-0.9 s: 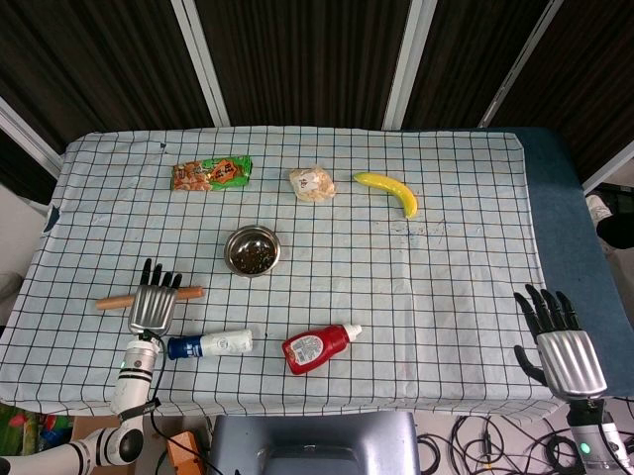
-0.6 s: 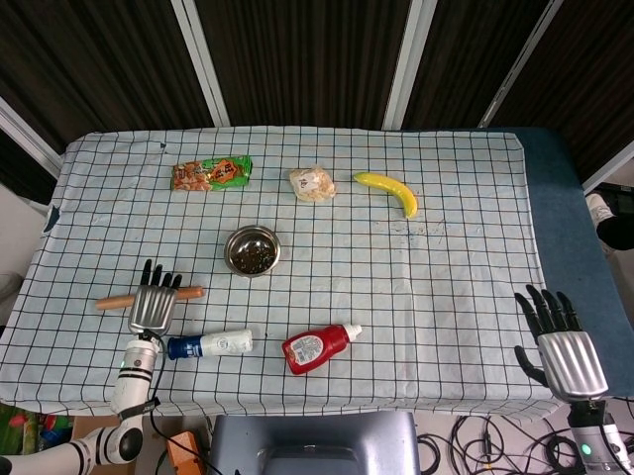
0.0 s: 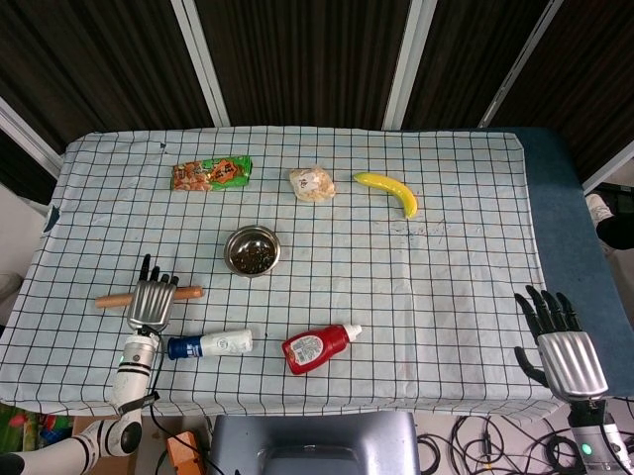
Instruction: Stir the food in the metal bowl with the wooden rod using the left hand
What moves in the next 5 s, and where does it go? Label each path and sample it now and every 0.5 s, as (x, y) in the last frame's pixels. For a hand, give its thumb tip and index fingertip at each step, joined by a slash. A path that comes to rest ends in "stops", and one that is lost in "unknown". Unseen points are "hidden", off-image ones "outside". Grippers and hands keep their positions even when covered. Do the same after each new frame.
wooden rod: (149, 297) (157, 286) (160, 276) (148, 272) (133, 282) (127, 290) (127, 281) (130, 264) (128, 269) (122, 273) (116, 248)
left robot hand: (169, 299)/(176, 278) (176, 288)/(177, 269) (173, 277)/(165, 260) (152, 273)/(137, 259) (142, 282)/(140, 270) (140, 278)/(142, 261) (141, 259)/(141, 240) (143, 249)/(145, 236) (146, 247)/(141, 247) (141, 242)/(132, 251) (119, 221)/(129, 240)

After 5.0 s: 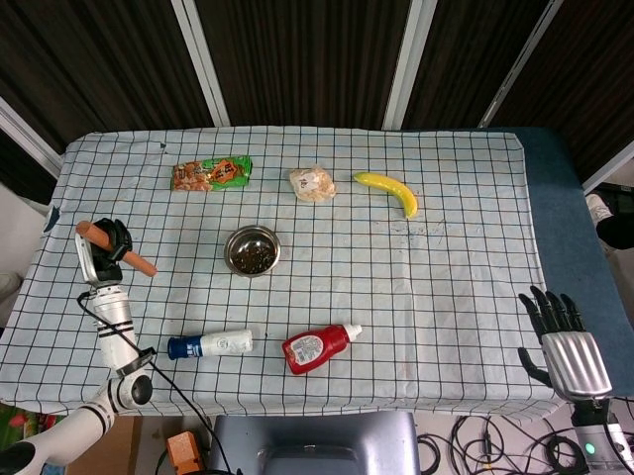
wooden rod: (116, 248) (190, 213) (230, 217) (241, 231) (245, 229) (246, 231) (247, 237) (244, 232) (215, 233) (151, 283) (160, 288)
left robot hand: (119, 221)/(129, 240) (202, 187)/(202, 205) (245, 191)/(240, 203) (258, 205)/(252, 213) (262, 204)/(255, 212) (263, 205)/(256, 214) (264, 212)/(258, 219) (261, 210)/(255, 217) (237, 220)/(230, 219) (184, 291)/(190, 274) (190, 291)/(191, 276)
right robot hand: (520, 348)/(519, 294) (526, 346)/(527, 292) (534, 344)/(536, 289) (536, 345)/(539, 290) (537, 345)/(540, 291) (540, 344)/(543, 289) (542, 344)/(545, 288) (540, 345)/(542, 290) (527, 349)/(527, 295) (520, 354)/(517, 300) (521, 353)/(519, 299)

